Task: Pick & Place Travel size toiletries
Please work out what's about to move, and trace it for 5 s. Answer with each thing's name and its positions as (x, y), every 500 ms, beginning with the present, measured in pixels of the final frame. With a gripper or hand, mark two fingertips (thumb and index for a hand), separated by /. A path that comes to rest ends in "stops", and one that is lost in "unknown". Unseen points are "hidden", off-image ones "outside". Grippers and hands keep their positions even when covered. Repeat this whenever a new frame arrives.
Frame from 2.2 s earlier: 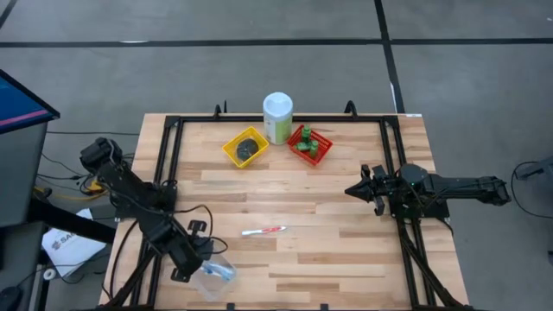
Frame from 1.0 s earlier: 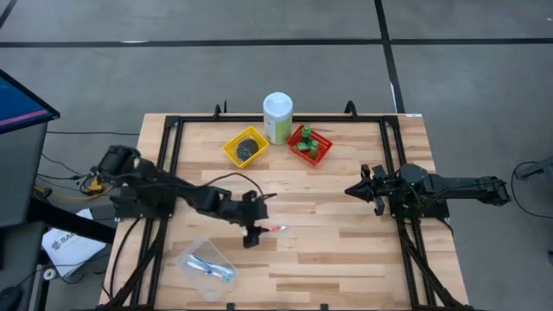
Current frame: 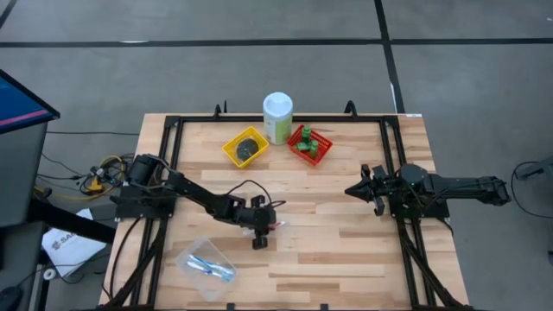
red and white toothbrush: (264, 228) (246, 247) (228, 267) (208, 283) (203, 282) stops
robot's left gripper: (273, 226)/(273, 232) (273, 229)/(273, 231) (259, 248)/(259, 248) (214, 287)/(213, 287) (207, 284)/(207, 284) (207, 286)/(207, 286) (217, 278)/(212, 286) (213, 223)/(213, 224) (207, 207)/(207, 207) (194, 201)/(194, 201) (201, 197)/(201, 198)

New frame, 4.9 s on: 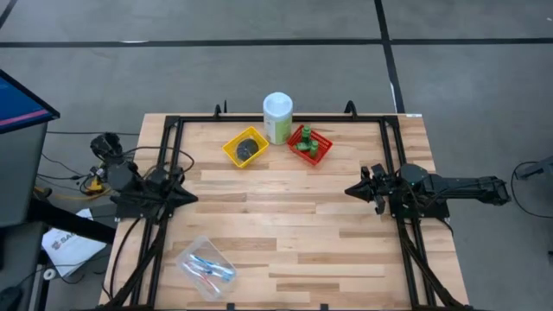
robot's left gripper: (198, 198)/(198, 199) (187, 222)/(186, 223) (184, 228)/(183, 229) (193, 233)/(192, 233) (209, 212)/(209, 213) (220, 191)/(220, 192) stops
robot's right gripper: (345, 192)/(345, 192) (359, 189)/(359, 189) (359, 187)/(358, 187) (355, 194)/(355, 194) (360, 201)/(360, 201) (354, 180)/(354, 180) (351, 187)/(351, 187) stops

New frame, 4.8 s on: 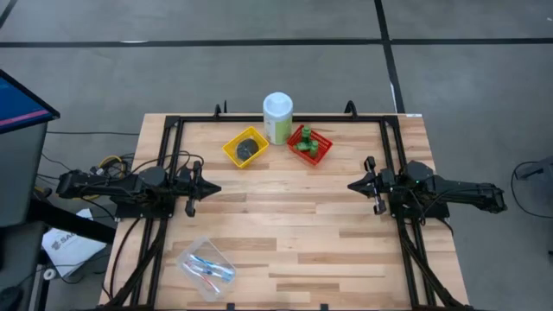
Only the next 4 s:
human hand: outside outside outside (0, 309)/(6, 302) (0, 309)/(5, 299) (0, 306)/(16, 294) stops

